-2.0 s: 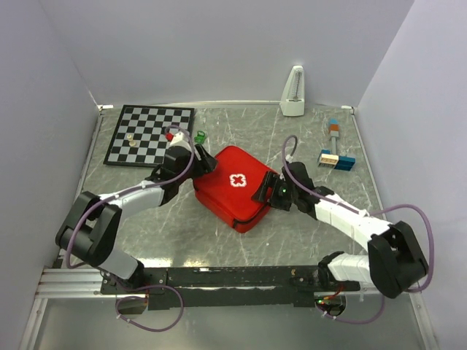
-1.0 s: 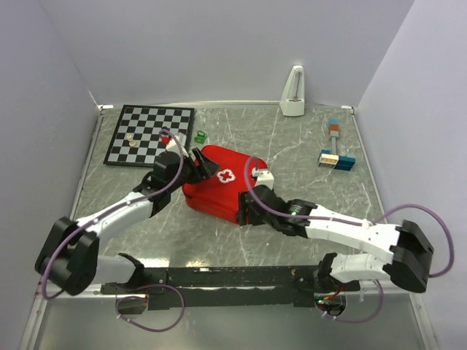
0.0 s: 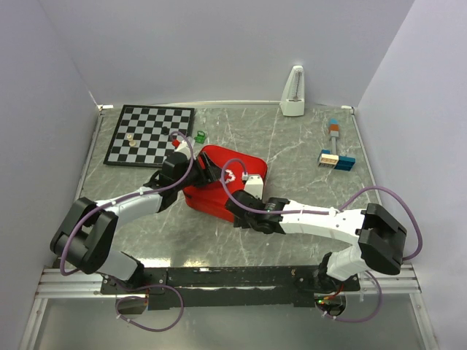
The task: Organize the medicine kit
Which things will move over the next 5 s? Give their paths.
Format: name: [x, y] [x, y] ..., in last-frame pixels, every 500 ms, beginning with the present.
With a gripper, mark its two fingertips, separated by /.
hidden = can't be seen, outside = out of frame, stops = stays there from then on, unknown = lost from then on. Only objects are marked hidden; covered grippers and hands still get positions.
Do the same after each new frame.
robot's right gripper: [237, 218]/[248, 217] [237, 220]/[245, 220] [237, 220]/[241, 220] [236, 218]/[255, 217] [239, 217]/[262, 213] [237, 226]/[256, 218] [234, 224]/[248, 220] [237, 218]/[246, 216] [239, 219]/[245, 218] [238, 218]/[246, 216] [242, 215]/[242, 215]

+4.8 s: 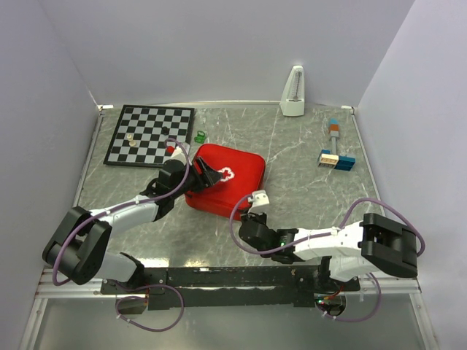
red first aid kit: [226, 181] [227, 182] [228, 182] [228, 182] [228, 182] [228, 182] [232, 180] [239, 176] [244, 173] stops
robot's left gripper: [210, 180]/[222, 176] [211, 181]/[223, 177] [207, 191]/[221, 184] [205, 220]/[220, 209] [201, 206]/[211, 193] [185, 196]/[191, 190] [191, 186]/[191, 186] [197, 173]/[197, 173] [203, 164]/[203, 164] [197, 163]/[201, 162] [208, 176]/[222, 172]
robot's right gripper: [242, 215]/[244, 215] [247, 215]/[247, 215] [251, 215]/[251, 215] [250, 215]/[250, 215] [249, 216]/[249, 216] [248, 216]/[248, 216] [249, 216]/[249, 216] [252, 216]/[252, 216] stops

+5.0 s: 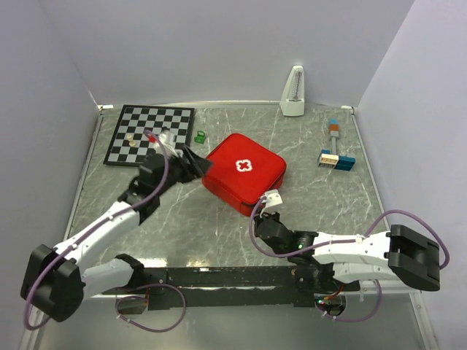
robot's left gripper: [199, 167]/[213, 163] [229, 200]/[244, 195] [241, 198]/[244, 196] [236, 193]/[236, 193] [211, 189]/[211, 189] [210, 183]/[210, 183] [204, 202]/[214, 197] [223, 203]/[230, 200] stops
robot's right gripper: [254, 214]/[254, 214] [254, 214]/[254, 214] [256, 211]/[256, 211] [257, 210]/[257, 210] [260, 206]/[260, 206] [254, 208]/[254, 208] [230, 216]/[230, 216] [230, 216]/[230, 216] [231, 216]/[231, 216] [236, 215]/[236, 215] [240, 213]/[240, 213]

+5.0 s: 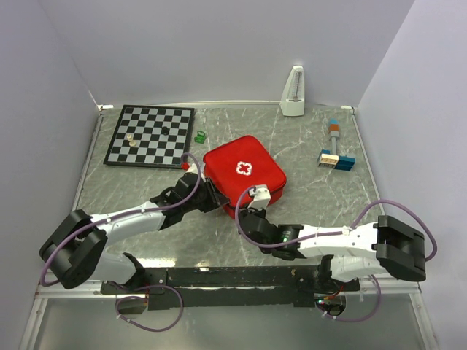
robot's left gripper: [224, 201]/[227, 200] [206, 202]/[206, 202] [208, 200]/[209, 200] [211, 202]/[213, 201] [211, 202]/[214, 201] [213, 203]/[215, 202] [213, 205]/[215, 204] stops
robot's right gripper: [240, 213]/[240, 213] [250, 214]/[250, 214] [245, 217]/[245, 217] [245, 221]/[248, 220] [241, 224]/[258, 219] [241, 213]/[254, 209] [240, 212]/[251, 209] [239, 208]/[252, 207] [246, 207]/[248, 207] [238, 206]/[250, 205] [238, 206]/[248, 205]

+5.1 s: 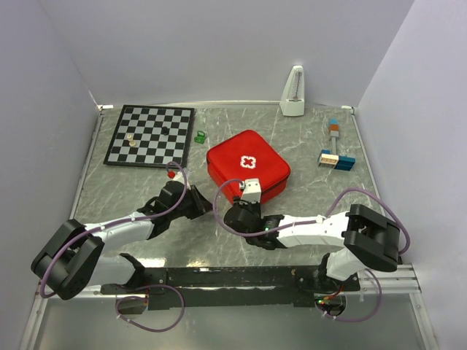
red first aid kit: [248, 170] [247, 169] [247, 168] [248, 168] [249, 168] [250, 169] [251, 170] [251, 172] [252, 176] [253, 178] [253, 181]
robot's left gripper: [212, 208]/[214, 207] [213, 208]/[215, 207] [213, 209]/[215, 208] [213, 209]/[214, 208] [213, 209]/[215, 208] [225, 198]/[232, 195] [236, 196]/[241, 194] [232, 202]/[240, 199] [232, 202]/[233, 202] [232, 201]/[232, 201] [227, 202]/[228, 202]
robot's right gripper: [238, 206]/[247, 205] [233, 205]/[246, 205] [236, 202]/[244, 203] [240, 203]/[240, 203] [242, 205]/[242, 205] [243, 210]/[243, 210] [243, 209]/[243, 209] [240, 211]/[240, 211] [233, 213]/[233, 213] [235, 214]/[235, 214] [244, 219]/[244, 219]

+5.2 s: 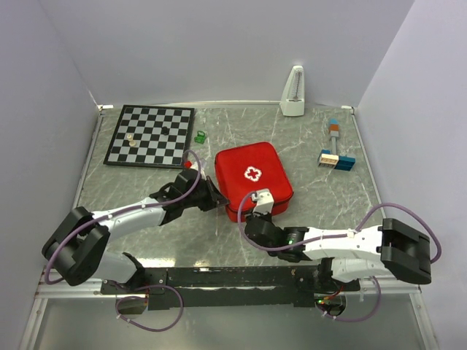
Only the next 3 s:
red first aid kit: [253, 182] [247, 183] [243, 184] [239, 184] [239, 185] [260, 189] [251, 186]
robot's left gripper: [226, 201]/[226, 201] [210, 196]/[210, 196] [196, 194]/[206, 190] [224, 218]/[239, 214] [228, 215]/[238, 211] [230, 206]/[230, 206] [217, 199]/[217, 199]
robot's right gripper: [248, 220]/[248, 220] [269, 219]/[269, 219] [266, 221]/[266, 221] [253, 221]/[253, 221] [245, 225]/[245, 225] [238, 227]/[238, 227] [242, 225]/[242, 225]

